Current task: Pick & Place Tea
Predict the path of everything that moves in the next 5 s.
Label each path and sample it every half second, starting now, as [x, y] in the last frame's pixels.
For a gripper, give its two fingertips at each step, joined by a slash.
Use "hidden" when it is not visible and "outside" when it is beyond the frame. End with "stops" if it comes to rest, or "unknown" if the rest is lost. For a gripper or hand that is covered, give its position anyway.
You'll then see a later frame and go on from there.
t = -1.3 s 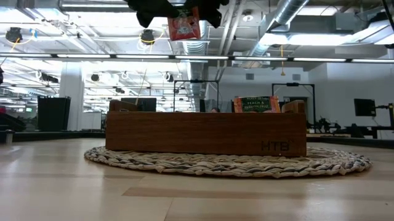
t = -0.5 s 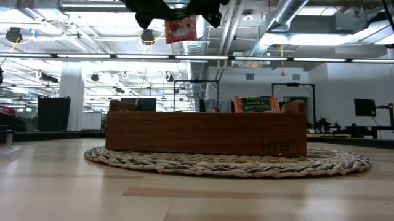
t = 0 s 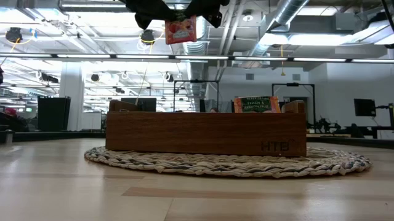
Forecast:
orange peach tea packet: [180, 26] [193, 26] [206, 26] [219, 26] [241, 13] [256, 11] [250, 42] [256, 71] [260, 93] [255, 93] [255, 103]
robot's left gripper: [176, 19]/[176, 19] [179, 16]/[180, 13] [179, 21]/[181, 13] [179, 19]/[182, 11] [179, 19]/[182, 11] [179, 20]/[182, 12] [161, 44]/[164, 38] [158, 47]/[160, 42] [158, 47]/[160, 42] stops
robot's right gripper: [187, 15]/[187, 16] [198, 26]/[198, 26] [214, 24]/[214, 24] [229, 19]/[229, 19] [253, 10]/[253, 10] outside [261, 38]/[261, 38] [265, 68]/[265, 68] [267, 79]/[267, 79] [262, 78]/[262, 78] [265, 84]/[265, 84]

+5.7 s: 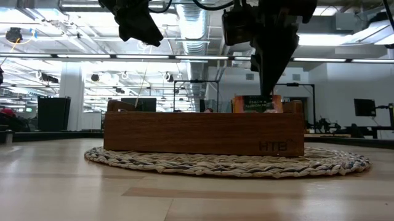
red strawberry tea packet: hidden hidden hidden hidden hidden hidden hidden hidden [148, 88] [161, 31] hidden
robot's left gripper: [160, 45]/[162, 40] [159, 50]/[161, 46] [150, 92]/[157, 89] [146, 111]/[158, 110] [141, 125]/[153, 126] [140, 133]/[153, 133] [140, 142]/[151, 143] [143, 141]/[146, 142] [153, 98]/[154, 97] [169, 20]/[169, 19] outside
robot's right gripper: [268, 93]/[266, 96] [245, 46]/[243, 53] [223, 12]/[225, 19] [215, 6]/[217, 14] [216, 4]/[217, 12] [210, 2]/[212, 10] [210, 2]/[212, 10] [209, 3]/[211, 11] [216, 1]/[218, 7] outside outside

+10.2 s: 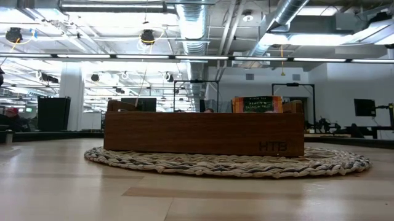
red strawberry tea packet: hidden hidden hidden hidden [158, 84] [155, 96] [157, 98] [158, 103] [158, 111] [157, 116] [157, 116]
robot's left gripper: outside outside [183, 8]/[183, 8] [170, 46]/[170, 46] [158, 72]/[158, 72] [154, 83]/[154, 83] [154, 87]/[154, 87] [157, 90]/[157, 90] [157, 94]/[154, 89] [160, 81]/[157, 76] [132, 100]/[137, 98]

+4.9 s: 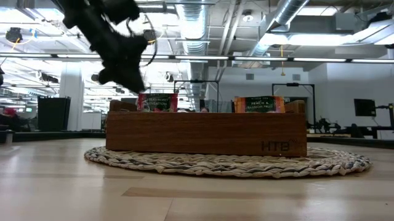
red strawberry tea packet: hidden hidden hidden hidden hidden hidden hidden [156, 39] [157, 34] [159, 25] [161, 18]
robot's left gripper: [139, 95]/[144, 92] [121, 116]/[132, 111] [128, 127]/[141, 125] [121, 139]/[133, 140] [124, 141]/[133, 142] [127, 140]/[127, 140] [126, 121]/[126, 121] [142, 68]/[142, 68] [160, 24]/[160, 24] [159, 24]/[159, 24] [161, 20]/[161, 20]
robot's right gripper: outside outside outside outside outside outside outside outside outside/[200, 2] [171, 1]/[176, 17] [170, 8]/[174, 18]

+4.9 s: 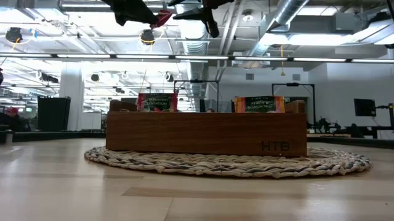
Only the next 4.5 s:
red strawberry tea packet: [161, 18] [160, 16] [160, 14] [160, 12] [154, 2] hidden hidden hidden hidden hidden
robot's left gripper: [160, 22]/[160, 22] [162, 17]/[162, 17] [161, 17]/[161, 16] [148, 1]/outside outside outside outside outside outside outside
robot's right gripper: [170, 7]/[174, 18] [169, 11]/[171, 17] [169, 12]/[169, 12] [167, 8]/[167, 8] outside outside outside outside outside outside

